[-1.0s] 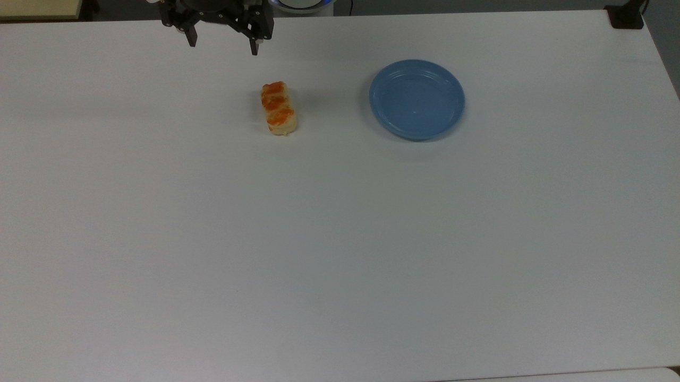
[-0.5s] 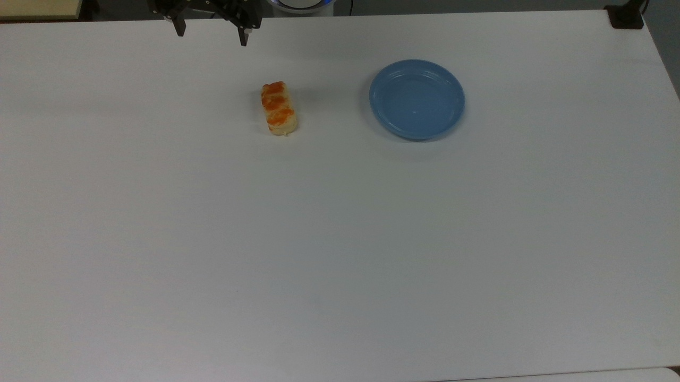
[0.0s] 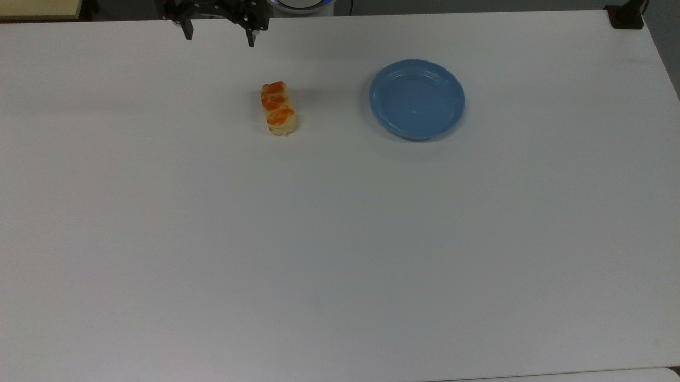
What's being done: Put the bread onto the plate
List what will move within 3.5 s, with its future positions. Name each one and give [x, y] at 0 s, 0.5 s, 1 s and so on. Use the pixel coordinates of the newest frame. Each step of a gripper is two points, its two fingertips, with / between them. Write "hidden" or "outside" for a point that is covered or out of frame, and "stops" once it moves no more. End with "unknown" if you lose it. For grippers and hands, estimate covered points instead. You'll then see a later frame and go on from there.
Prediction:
bread roll: [278, 108] [278, 108] [278, 108] [284, 112] [332, 98] [392, 95] [415, 99] [413, 100]
gripper: [195, 38]/[250, 44] [232, 69]/[280, 66] [250, 94]/[292, 89] [275, 101]/[288, 99] [322, 88]/[329, 87] [408, 72]/[416, 71] [402, 87]/[435, 83] [321, 47]/[375, 45]

